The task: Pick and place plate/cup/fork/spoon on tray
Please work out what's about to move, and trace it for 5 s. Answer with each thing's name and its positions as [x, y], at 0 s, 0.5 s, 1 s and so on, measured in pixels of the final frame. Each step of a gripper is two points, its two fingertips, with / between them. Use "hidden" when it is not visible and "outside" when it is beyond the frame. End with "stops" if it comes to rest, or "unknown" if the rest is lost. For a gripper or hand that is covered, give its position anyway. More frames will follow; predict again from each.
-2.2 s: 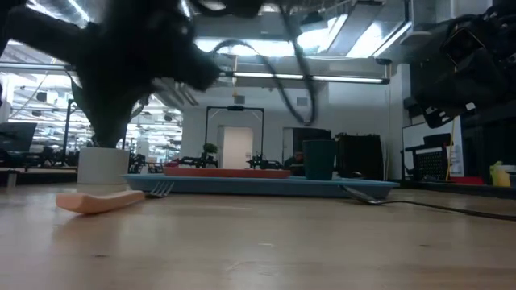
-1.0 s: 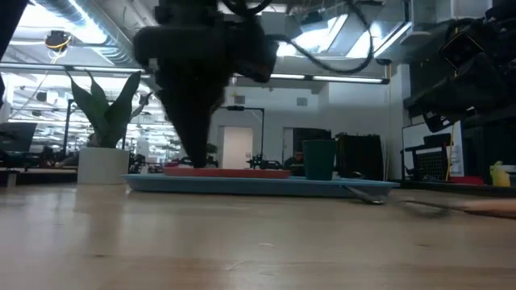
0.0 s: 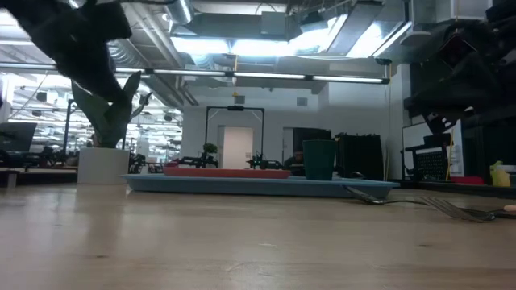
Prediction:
robot's left gripper: [131, 105]/[131, 105] [151, 113]/[151, 113] [129, 110]/[129, 110] [125, 72]/[125, 72] [132, 75]/[132, 75] stops
robot's right gripper: [415, 101]/[410, 106] [407, 99]/[403, 104] [408, 99]/[404, 104] [407, 99]/[403, 104] [408, 100]/[404, 105] [411, 64]/[405, 70] [425, 26]/[417, 34] [431, 26]/[423, 34] outside [426, 27]/[422, 34] [508, 117]/[501, 121]

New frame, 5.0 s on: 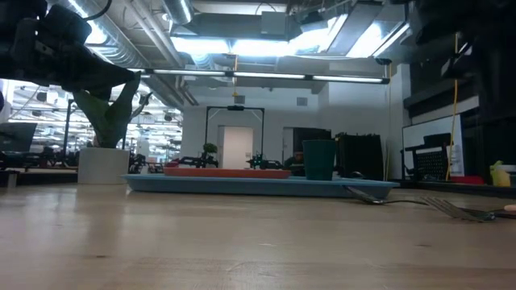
metal spoon: [431, 205] [431, 205] [431, 205] [431, 205] [431, 205] [431, 205] [431, 205] [406, 190] [362, 156] [337, 128] [335, 132]
robot's right gripper: [508, 117]/[501, 121] [428, 182]/[426, 182] [398, 195]/[400, 194] [387, 192]/[390, 192] [394, 188]/[401, 187] [401, 194]/[407, 193] [411, 216]/[414, 215] [401, 206]/[401, 206] [351, 161]/[351, 161] [335, 131]/[336, 131] [331, 133]/[331, 133]

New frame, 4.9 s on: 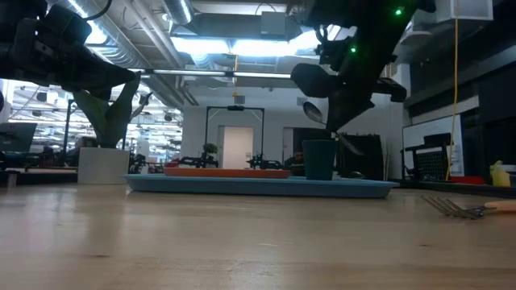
metal spoon: [333, 130] [343, 143] [353, 156] [350, 161] [348, 165] [345, 170] [345, 171] [345, 172] [345, 174] hidden hidden
robot's right gripper: [329, 132]/[329, 132] [344, 140]/[344, 140] [350, 156]/[350, 156] [342, 171]/[342, 171] [343, 170]/[343, 170] [345, 177]/[345, 177] [346, 179]/[346, 179] [345, 179]/[348, 179] [345, 178]/[348, 178] [342, 179]/[350, 179] [347, 181]/[355, 181]

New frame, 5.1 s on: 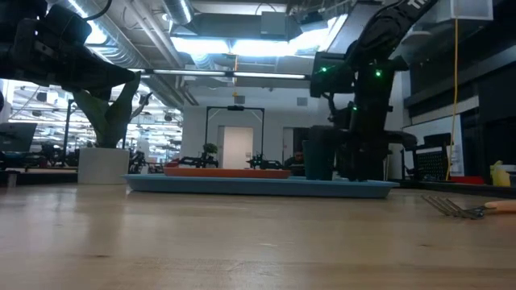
robot's right gripper: [349, 185]/[357, 185] [350, 196]/[358, 196] [357, 195]/[365, 195] [359, 187]/[367, 187] [348, 177]/[356, 177] [362, 186]/[366, 186] [363, 192]/[364, 192] [372, 192]/[372, 192] [373, 196]/[373, 196] [366, 196]/[366, 196] [356, 196]/[356, 196]

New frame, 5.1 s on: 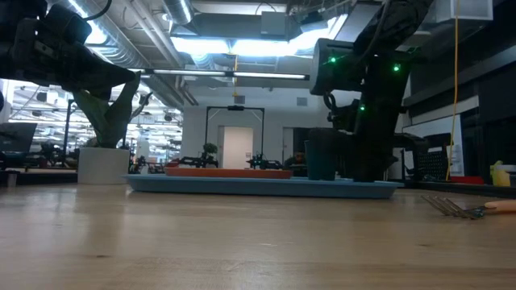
fork with orange handle: [476, 209] [476, 209] [476, 209] [476, 209] [476, 209] [476, 209] [476, 209] [476, 209] [476, 209] [458, 206] [414, 177]
robot's right gripper: [355, 196]/[356, 196] [344, 172]/[345, 172] [422, 167]/[422, 167] [501, 153]/[500, 152] outside outside/[514, 171] [504, 207]/[478, 200] [512, 220]/[484, 214] [508, 226]/[482, 220] [494, 224]/[488, 223] [402, 165]/[404, 165]

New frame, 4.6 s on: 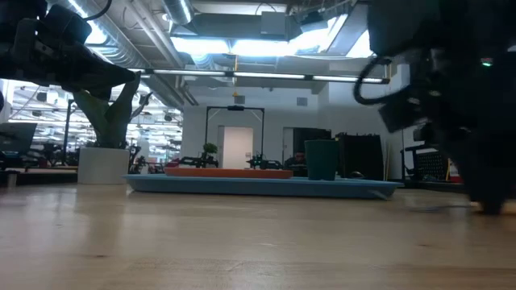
fork with orange handle: [453, 205] [404, 170] [356, 134] [354, 145] [357, 164] [325, 159] [312, 172] [311, 178] hidden hidden hidden
robot's right gripper: [487, 223]/[482, 221] [386, 146]/[389, 146] [336, 124]/[340, 124] [346, 136]/[350, 135] [353, 168]/[357, 168] [316, 155]/[319, 156] [306, 175]/[310, 176] [305, 187]/[309, 188] [308, 187]/[313, 188] [306, 187]/[316, 188] [298, 138]/[307, 140]

